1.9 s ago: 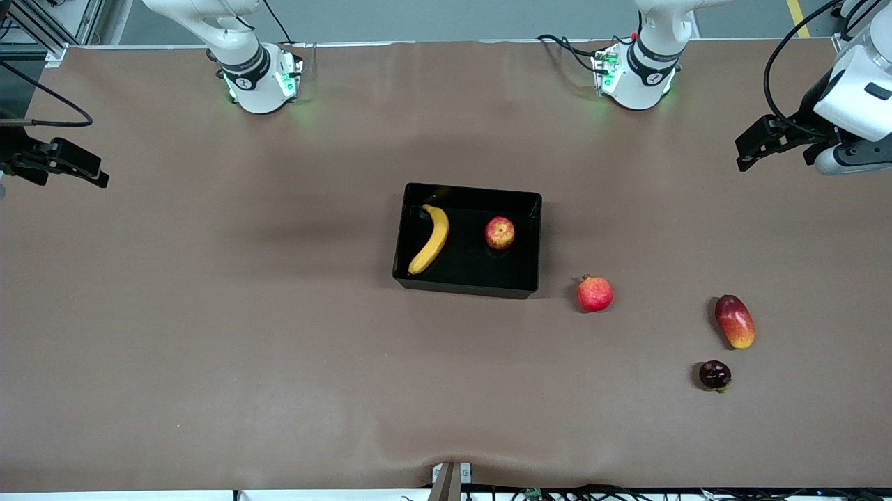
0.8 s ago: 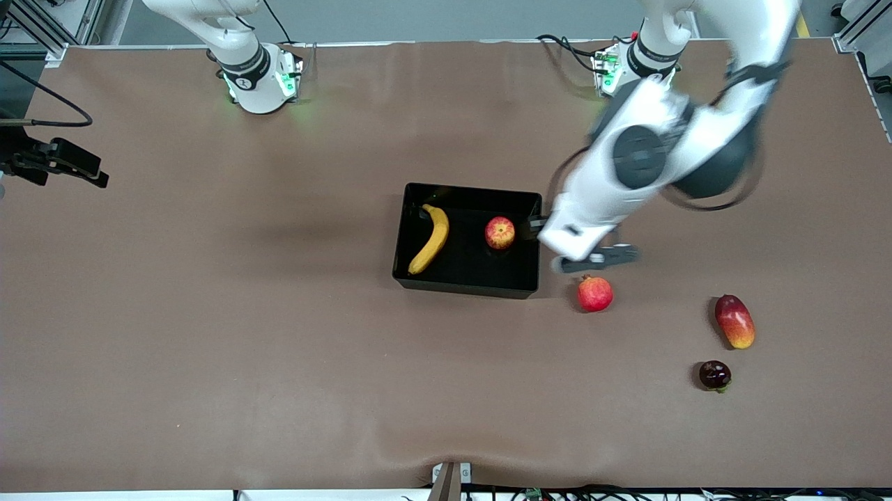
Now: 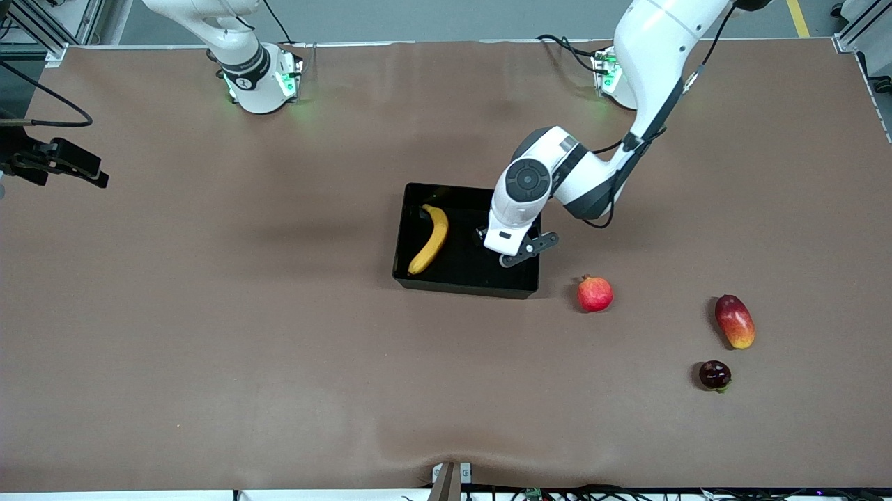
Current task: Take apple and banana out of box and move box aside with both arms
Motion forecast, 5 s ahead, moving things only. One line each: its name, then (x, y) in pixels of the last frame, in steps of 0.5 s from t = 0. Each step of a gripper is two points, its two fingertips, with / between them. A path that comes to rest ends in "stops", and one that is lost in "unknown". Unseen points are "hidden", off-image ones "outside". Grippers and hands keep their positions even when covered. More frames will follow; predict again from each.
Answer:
red-yellow apple: hidden hidden hidden (612, 283) (646, 322) (647, 332) stops
robot's left gripper: (484, 240)/(517, 224) (487, 239)/(511, 227) (508, 250)/(536, 235) (641, 284)/(673, 270) (643, 328)/(671, 317) (635, 340)/(666, 327) (586, 313)/(628, 301) (471, 248)/(511, 243) (432, 239)/(467, 240) (425, 240)/(453, 239) (437, 244)/(452, 244)
robot's right gripper: (48, 178)/(104, 181) (56, 186)/(111, 188) (74, 212)/(128, 214) (126, 257)/(176, 256) (153, 266)/(201, 263) (165, 280)/(212, 276) (152, 282)/(200, 279) (200, 302)/(245, 295) (222, 314)/(267, 305) (269, 296)/(312, 290) (278, 289)/(320, 285)

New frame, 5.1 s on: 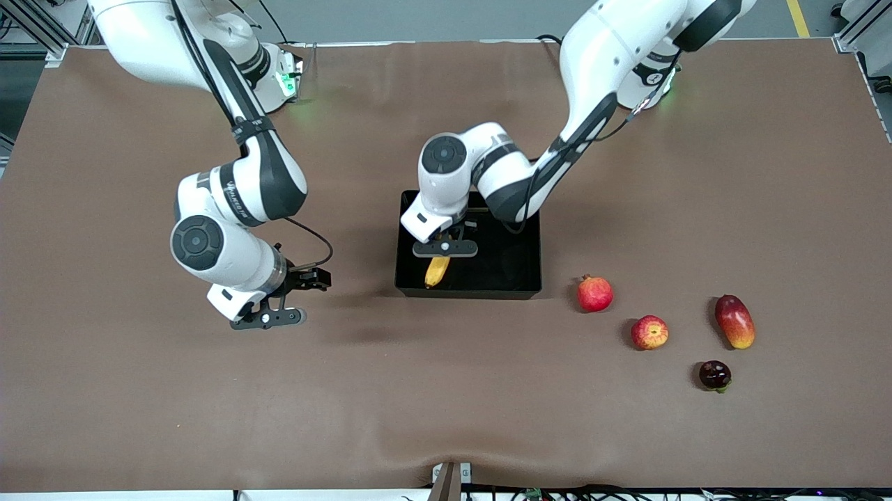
yellow banana: (439, 246) (456, 245) (576, 256) (668, 269) (684, 283) (682, 292) (680, 296) stops
black box: (468, 245) (468, 245) (468, 245) (468, 245) (465, 244) (423, 250) (341, 263) (262, 276) (206, 283) (195, 282) (202, 287)
robot's left gripper: (437, 243)/(452, 242) (453, 241)/(470, 240) (584, 252)/(602, 253) (678, 267)/(695, 269) (684, 281)/(700, 283) (677, 294)/(692, 295) (684, 306)/(720, 309) (731, 291)/(780, 291) (771, 245)/(832, 243) (789, 197)/(859, 195) (763, 162)/(827, 160)
robot's right gripper: (281, 291)/(322, 286) (318, 279)/(358, 276) (346, 272)/(384, 268) (372, 258)/(410, 255) (387, 256)/(403, 256) (369, 268)/(371, 268) (261, 297)/(262, 297) (194, 296)/(195, 296) (134, 295)/(136, 295) (130, 286)/(134, 287) (121, 298)/(155, 298)

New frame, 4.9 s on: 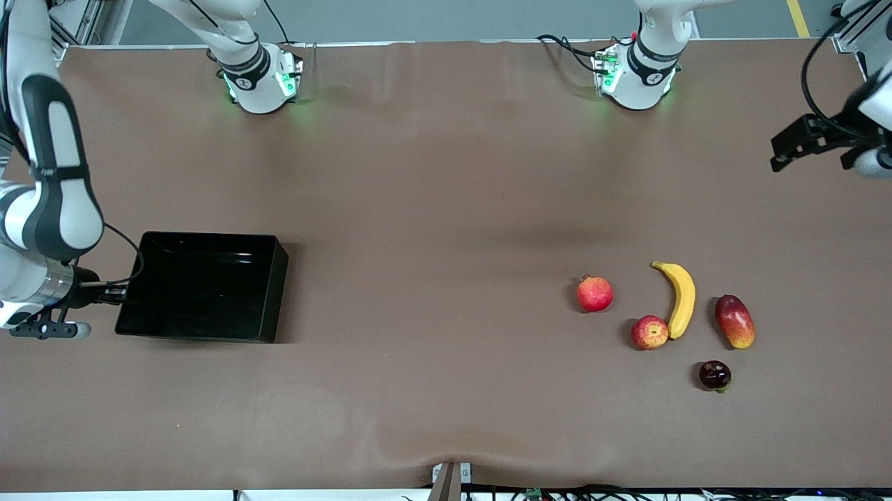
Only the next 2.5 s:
robot's left gripper: (773, 168)/(838, 165) (757, 155)/(821, 153) (770, 155)/(833, 152) stops
robot's right gripper: (118, 299)/(145, 300) (126, 273)/(169, 275) (79, 215)/(129, 216) (49, 175)/(102, 179) (45, 168)/(99, 172) (40, 168)/(95, 172)

